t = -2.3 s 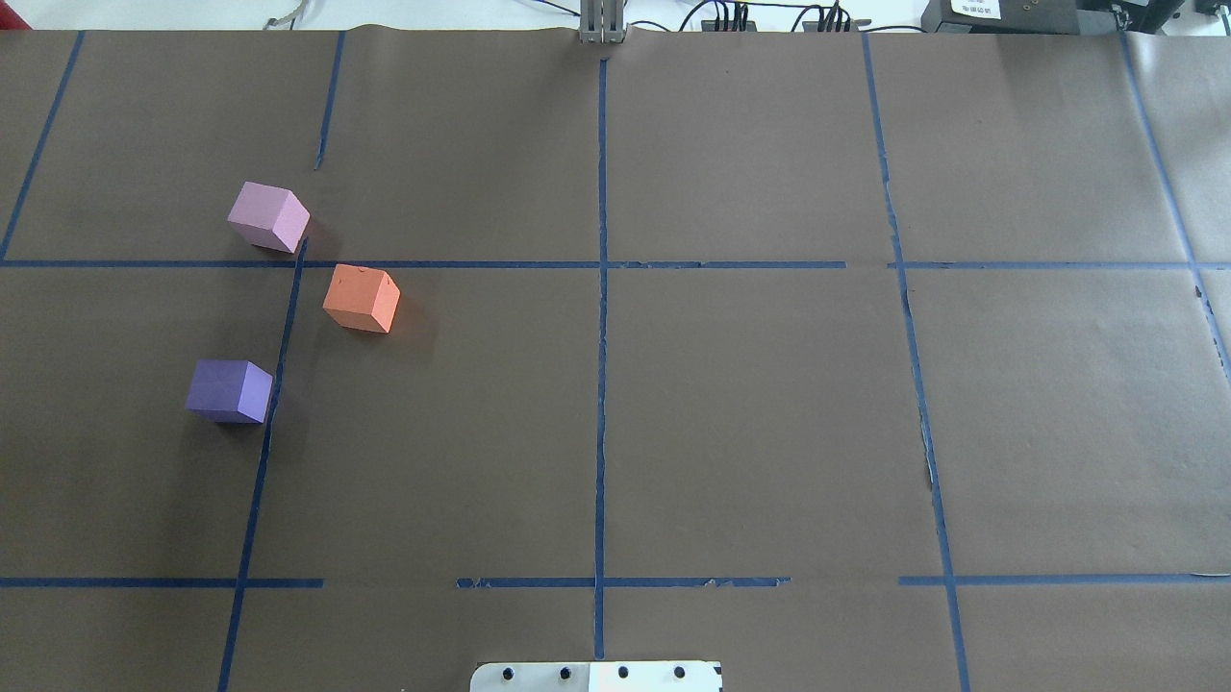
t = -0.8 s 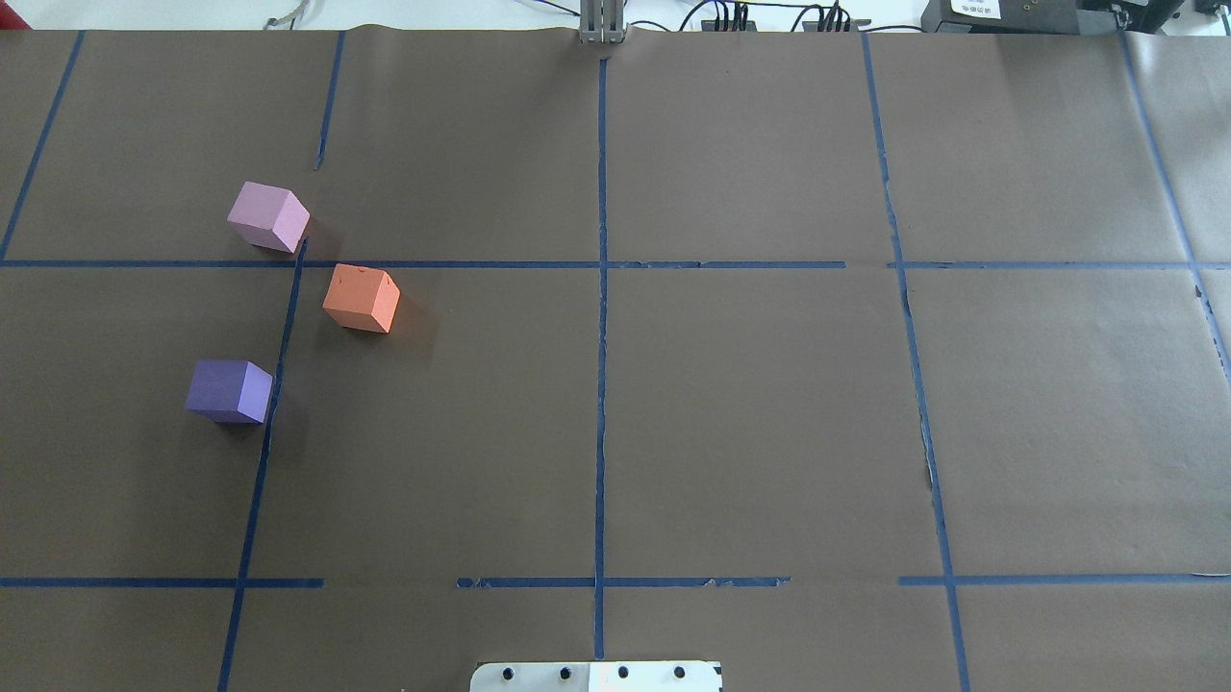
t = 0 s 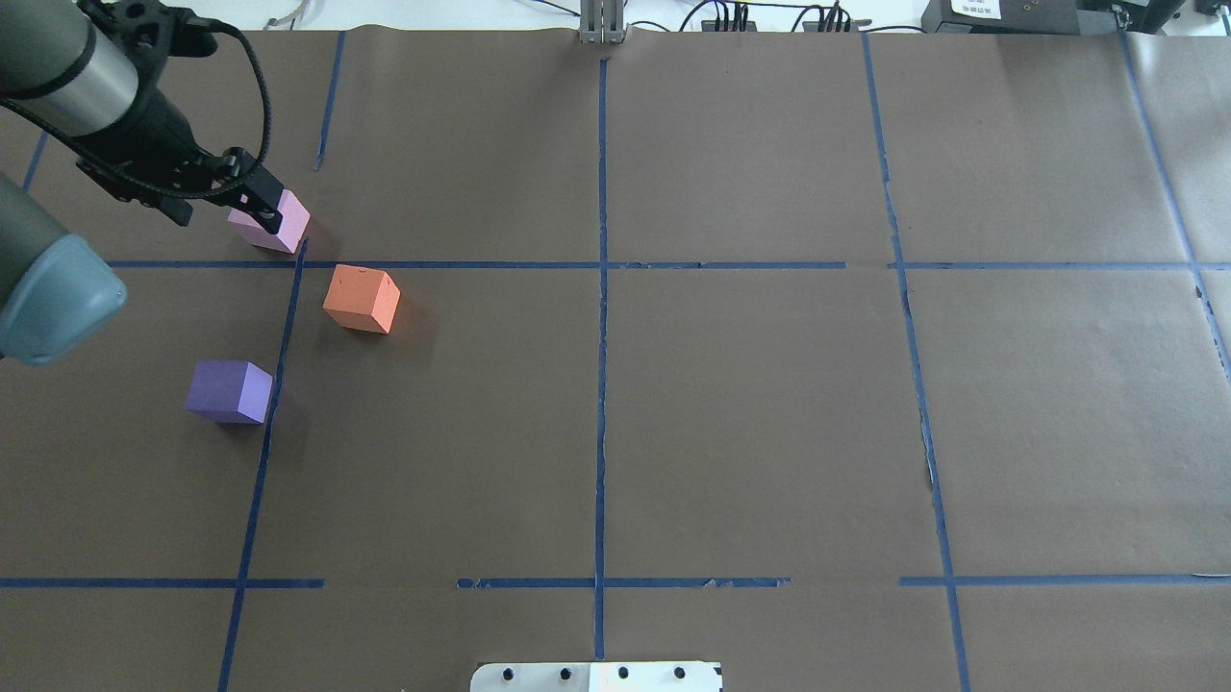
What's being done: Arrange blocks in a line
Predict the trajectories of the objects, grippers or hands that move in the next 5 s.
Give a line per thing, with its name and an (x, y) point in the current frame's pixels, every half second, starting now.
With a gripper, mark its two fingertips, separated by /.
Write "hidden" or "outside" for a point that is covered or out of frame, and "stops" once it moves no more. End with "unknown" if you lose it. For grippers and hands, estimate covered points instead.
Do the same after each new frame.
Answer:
orange block: (362, 298) (362, 298) (362, 298) (362, 298) (362, 298) (361, 297) (355, 287) (349, 277) (335, 262) (263, 223) (204, 229)
robot's left gripper: (187, 215)/(270, 224) (255, 246)/(328, 258) (293, 276)/(361, 286) (307, 287)/(374, 295) (314, 286)/(380, 293) (323, 284)/(389, 291) (328, 290)/(391, 298) (342, 292)/(383, 297) (298, 240)/(340, 245) (221, 204)/(268, 208) (164, 224)/(209, 231)

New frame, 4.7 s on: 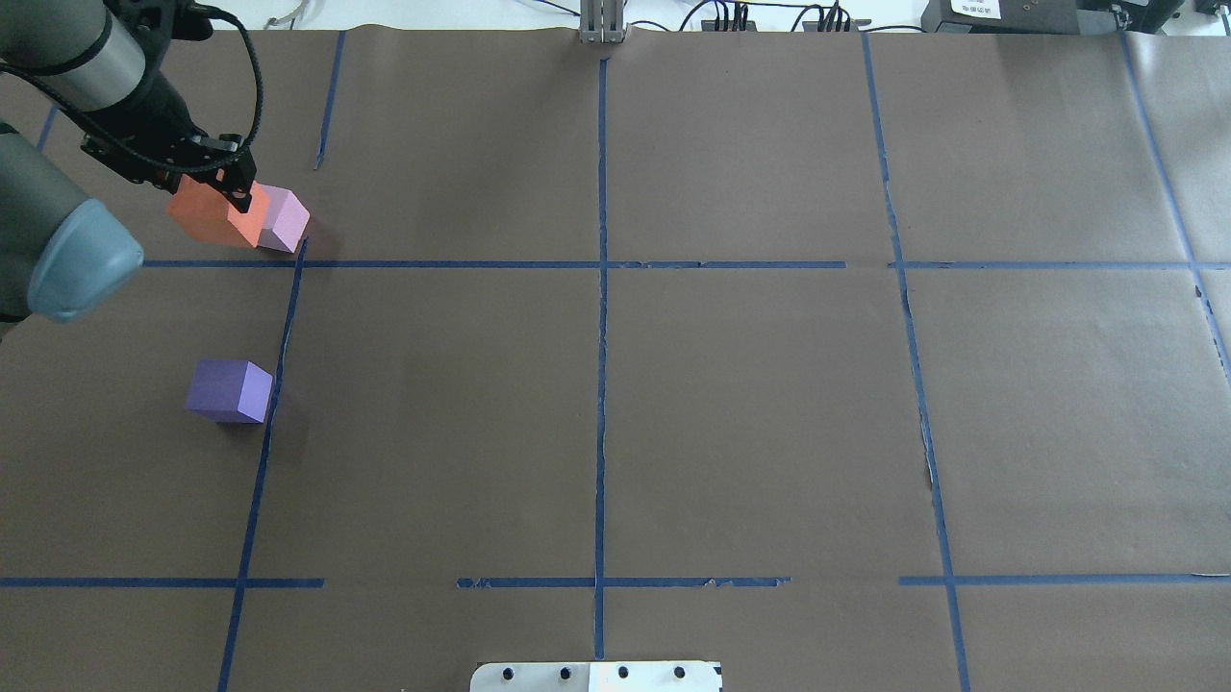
orange block: (217, 210) (192, 245) (206, 263) (221, 276) (229, 284) (237, 289) (244, 295) stops
robot's left gripper: (181, 206)/(228, 213) (168, 237)/(211, 242) (185, 256)/(226, 261) (205, 271)/(244, 275) (209, 280)/(247, 284) (213, 284)/(251, 288) (218, 287)/(256, 291) (203, 285)/(268, 291) (203, 283)/(267, 288) (134, 207)/(205, 211) outside

